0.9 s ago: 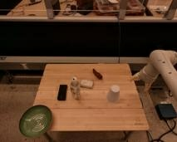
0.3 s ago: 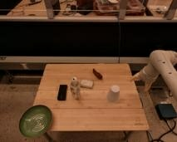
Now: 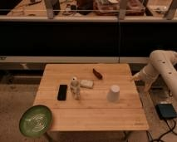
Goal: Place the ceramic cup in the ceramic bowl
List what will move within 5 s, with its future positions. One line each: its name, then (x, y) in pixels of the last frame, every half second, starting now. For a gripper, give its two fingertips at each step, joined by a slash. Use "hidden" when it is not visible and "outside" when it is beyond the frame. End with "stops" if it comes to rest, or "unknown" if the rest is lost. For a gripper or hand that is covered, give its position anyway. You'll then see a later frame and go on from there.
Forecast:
robot's right gripper: (144, 91)/(130, 82) (144, 91)/(130, 82) (144, 91)/(130, 82) (144, 91)/(130, 82) (136, 91)/(122, 82) (125, 92)/(110, 84) (119, 94)/(104, 88) (117, 95)/(103, 90) (118, 94)/(104, 90) (115, 94)/(107, 92) (112, 93)/(111, 93)

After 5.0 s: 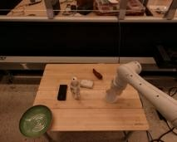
white cup: (112, 94) (113, 96) (114, 96) (110, 97) (87, 105) (53, 113) (33, 117) (28, 120) (29, 122) (30, 124) (36, 123)
robot's right gripper: (112, 93)/(111, 93) (112, 92)/(111, 92) (113, 93)/(112, 93) (113, 93)/(112, 93) (88, 101)/(87, 101) (56, 111)/(55, 112) (30, 112)/(29, 112) (26, 118)/(24, 119) (33, 116)/(18, 124) (39, 114)/(14, 127) (39, 114)/(14, 128)

